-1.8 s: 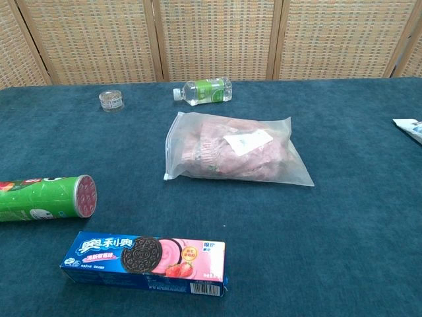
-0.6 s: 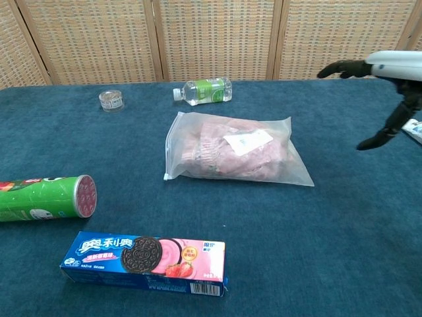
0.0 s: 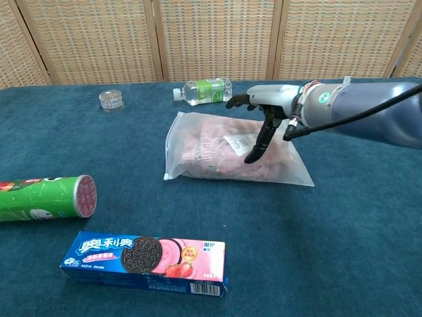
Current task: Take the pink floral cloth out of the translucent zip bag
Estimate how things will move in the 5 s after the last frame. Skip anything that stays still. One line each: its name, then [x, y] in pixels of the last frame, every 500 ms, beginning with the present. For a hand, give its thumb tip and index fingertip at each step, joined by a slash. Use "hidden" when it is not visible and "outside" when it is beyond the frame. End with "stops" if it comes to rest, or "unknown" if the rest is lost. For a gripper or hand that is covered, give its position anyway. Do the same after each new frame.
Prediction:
translucent zip bag: [234, 149] [234, 149] [229, 149] [219, 133] [199, 122] [184, 118] [172, 117] [165, 117] [164, 115] [166, 115] [170, 117]
pink floral cloth: [234, 149] [234, 149] [230, 151] [220, 137] [200, 127] [186, 123] [175, 122] [168, 121] [169, 118] [170, 116] [173, 118]
left robot hand: outside outside outside outside [38, 108]/[65, 59] [71, 109]/[95, 63] [97, 110]/[122, 67] [100, 113]/[133, 70] [106, 116]/[142, 76] [119, 118]/[147, 87] [127, 117]/[145, 98]
right robot hand: [245, 162]/[227, 107] [255, 173]/[238, 120] [250, 160]/[245, 139] [239, 144]/[235, 121] [219, 134]/[217, 110] [205, 130]/[203, 105] [194, 129]/[193, 104] [185, 126]/[186, 102] [183, 122]/[184, 97] [183, 120]/[183, 95] [186, 124]/[185, 98]

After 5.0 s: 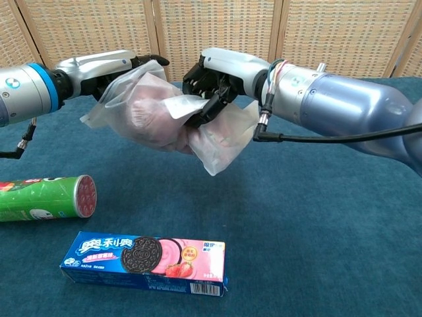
translucent zip bag: [170, 117] [171, 142] [178, 138] [185, 135] [189, 137] [189, 140] [188, 141] [187, 142] [186, 141] stops
pink floral cloth: [173, 118] [173, 142] [180, 138] [186, 135] [190, 138] [189, 140] [188, 141] [188, 142] [187, 141] [185, 141] [183, 141]
left robot hand: [127, 117]/[145, 98] [135, 126]/[149, 112] [143, 120]/[156, 106] [150, 115]/[163, 102] [154, 119]/[166, 105] [154, 122]/[166, 109] [152, 124]/[165, 111] [151, 125]/[164, 112] [150, 124]/[162, 111] [149, 124]/[162, 111] [146, 124]/[159, 111]
right robot hand: [186, 124]/[185, 98] [217, 155]/[192, 94] [300, 164]/[256, 108] [361, 178]/[299, 132] [328, 199]/[260, 179] [289, 199]/[236, 192] [261, 199]/[225, 196] [243, 198]/[216, 197] [232, 195]/[211, 194] [223, 193]/[206, 193] [219, 192]/[206, 193]

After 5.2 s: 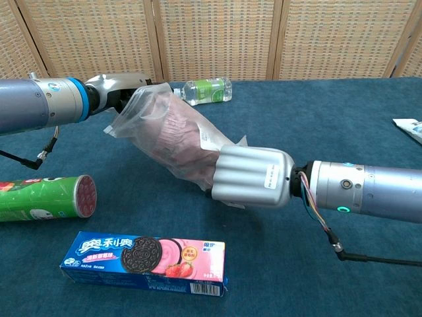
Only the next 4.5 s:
translucent zip bag: [182, 142] [182, 143] [179, 143] [179, 139] [180, 132] [206, 126] [261, 131] [290, 130] [297, 143] [297, 143]
pink floral cloth: [182, 141] [182, 142] [179, 141] [179, 138] [169, 126] [129, 92] [44, 51] [32, 83] [47, 136] [47, 136]
left robot hand: [145, 124]/[158, 111] [145, 123]/[158, 110] [142, 121]/[154, 108] [141, 119]/[153, 106] [128, 106]/[139, 93] [94, 78]/[104, 63] [20, 26]/[28, 16] outside outside outside
right robot hand: [217, 192]/[206, 193] [215, 192]/[208, 193] [212, 193]/[205, 195] [213, 191]/[205, 192] [227, 187]/[219, 188] [266, 165]/[257, 166] [318, 122]/[307, 119] [357, 113]/[334, 99] [402, 127]/[336, 79] outside

